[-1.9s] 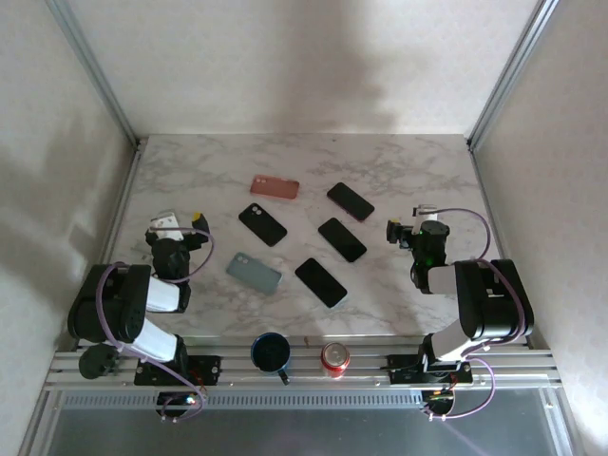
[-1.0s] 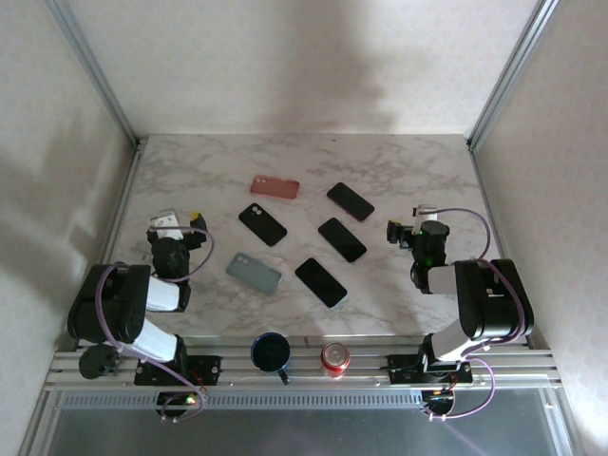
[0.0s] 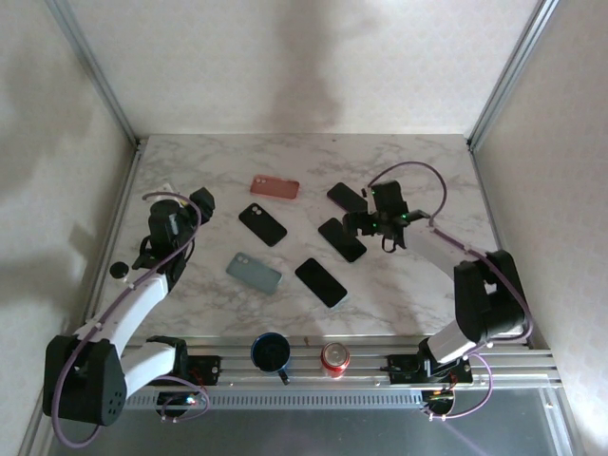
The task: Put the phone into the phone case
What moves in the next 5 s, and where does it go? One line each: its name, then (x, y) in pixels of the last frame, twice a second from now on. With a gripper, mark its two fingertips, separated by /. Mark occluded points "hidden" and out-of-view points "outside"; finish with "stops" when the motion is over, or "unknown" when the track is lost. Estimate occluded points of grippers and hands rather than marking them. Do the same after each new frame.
robot's left gripper: (183, 202)/(202, 191) (187, 201)/(206, 191) (188, 201)/(207, 191) (188, 202)/(207, 191) (192, 203)/(212, 194) (208, 202)/(229, 195) (243, 206)/(263, 202) (283, 205)/(298, 204) (300, 211)/(312, 210) (311, 219)/(320, 217) (316, 222)/(324, 221)
robot's right gripper: (349, 224)/(380, 219) (333, 237)/(362, 230) (326, 244)/(354, 237) (325, 251)/(353, 242) (326, 248)/(352, 237) (328, 246)/(347, 238) (327, 241)/(344, 232) (326, 243)/(343, 234) stops

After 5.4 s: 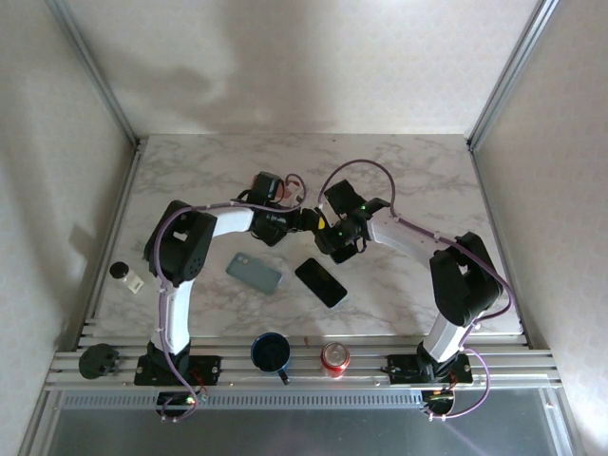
black smartphone: (334, 237) (334, 237) (336, 238) (335, 236) (329, 218) (323, 206) (327, 207) (328, 203) (329, 205) (324, 209) (319, 214)
robot's left gripper: (317, 228)/(324, 227) (321, 230)/(327, 229) (326, 229)/(327, 228) (328, 225)/(328, 225) (316, 205)/(317, 204) (308, 200)/(308, 199) (314, 200)/(314, 199) (313, 197)/(314, 196) (312, 201)/(315, 196) (299, 201)/(303, 196) (264, 188)/(269, 183)
robot's right gripper: (324, 245)/(340, 234) (323, 244)/(340, 234) (325, 246)/(341, 235) (322, 240)/(346, 226) (345, 228)/(371, 229) (339, 220)/(355, 228) (336, 216)/(344, 221) (339, 212)/(340, 214) (339, 214)/(340, 215) (333, 216)/(335, 216) (331, 222)/(332, 222)

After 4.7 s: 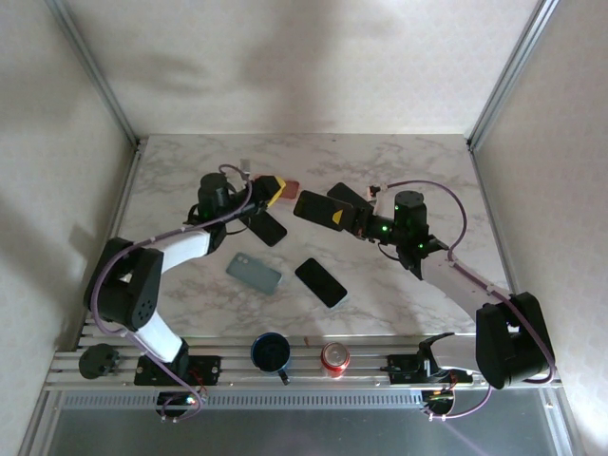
black smartphone: (322, 211) (316, 217) (302, 222) (289, 221) (289, 225) (292, 225) (295, 223) (286, 226) (280, 228) (280, 229) (275, 226)
robot's left gripper: (281, 190)/(285, 184) (244, 192)/(250, 187) (233, 209)/(240, 204) (233, 212)/(239, 207) (237, 205)/(244, 200) (242, 212)/(249, 207) (245, 222)/(252, 218) (245, 213)/(251, 209) (247, 216)/(253, 212) stops
robot's right gripper: (334, 218)/(335, 219) (328, 223)/(329, 224) (309, 226)/(311, 227) (295, 225)/(296, 226) (296, 229)/(297, 230) (297, 230)/(299, 231) (302, 226)/(303, 227) (291, 228)/(292, 229) (288, 231)/(290, 232) (288, 232)/(290, 233) (284, 229)/(286, 230)

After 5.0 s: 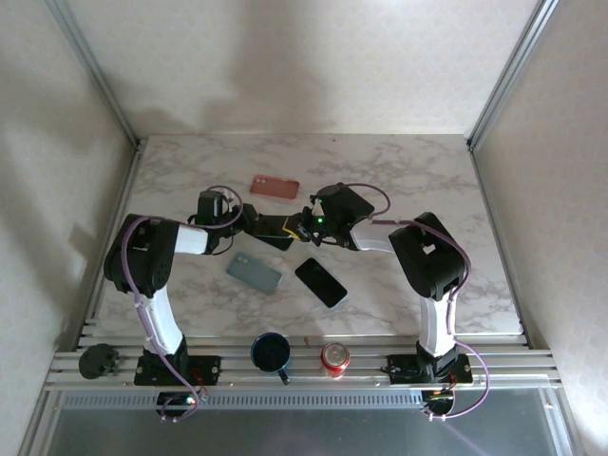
robot's right gripper: (284, 229)/(286, 230) (280, 226)/(281, 228) (278, 226)/(279, 227) (278, 226)/(279, 228) (281, 231)/(287, 236) (275, 224)/(289, 235) (278, 225)/(296, 236) (282, 227)/(302, 237) stops

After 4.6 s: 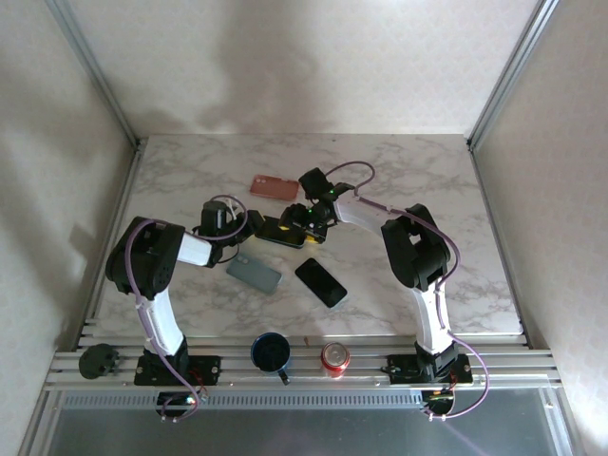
robot's right gripper: (284, 229)/(305, 239) (284, 229)/(306, 239) (283, 228)/(306, 239) (286, 228)/(309, 238) (301, 237)/(301, 237) (301, 239)/(301, 239) (303, 244)/(303, 244) stops

